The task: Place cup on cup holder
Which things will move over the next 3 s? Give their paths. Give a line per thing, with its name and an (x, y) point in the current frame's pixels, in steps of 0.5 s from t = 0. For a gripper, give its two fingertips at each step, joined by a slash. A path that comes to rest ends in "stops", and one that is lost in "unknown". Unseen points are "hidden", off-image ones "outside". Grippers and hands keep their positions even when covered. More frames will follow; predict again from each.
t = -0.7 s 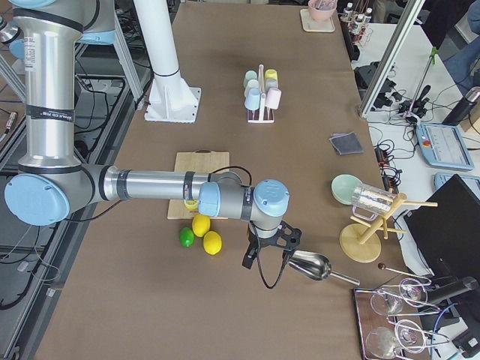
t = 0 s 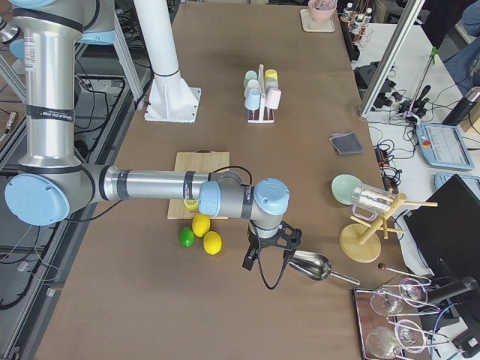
robot's right gripper: (261, 241)/(250, 265) (263, 239)/(251, 262) (265, 237)/(253, 261) (265, 238)/(253, 262) (265, 239)/(253, 263) (265, 239)/(254, 263) (267, 235)/(261, 261)

